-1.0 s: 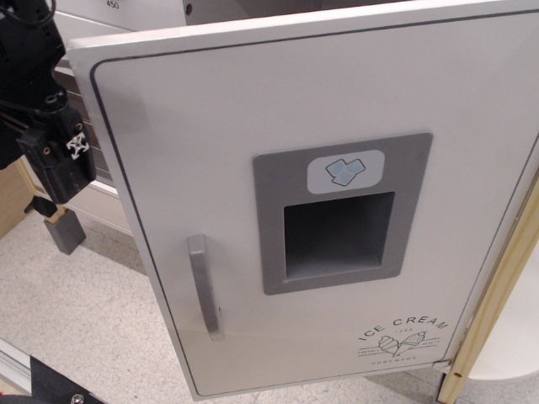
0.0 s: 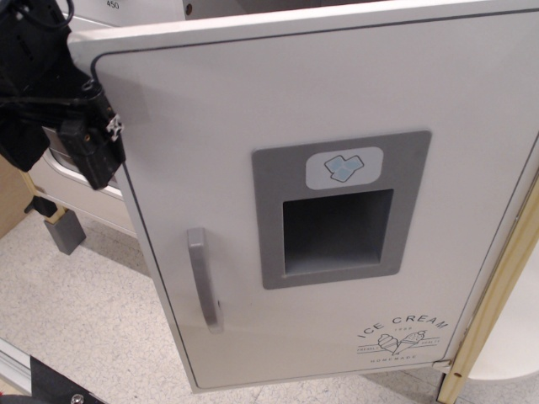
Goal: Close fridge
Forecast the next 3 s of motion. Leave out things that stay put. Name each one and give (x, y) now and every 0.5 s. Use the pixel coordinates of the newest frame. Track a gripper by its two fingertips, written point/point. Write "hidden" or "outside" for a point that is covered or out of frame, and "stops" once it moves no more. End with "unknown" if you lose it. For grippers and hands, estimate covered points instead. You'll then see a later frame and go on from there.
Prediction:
white toy fridge door: (315, 196) (323, 179) (332, 161) (339, 149) (344, 141) (347, 135) (349, 133)
black robot gripper: (25, 171)/(99, 189) (53, 142)/(127, 153) (81, 113)/(155, 116) (114, 90)/(188, 88) (142, 84)/(213, 80) (156, 80)/(224, 76) (160, 77)/(228, 72)

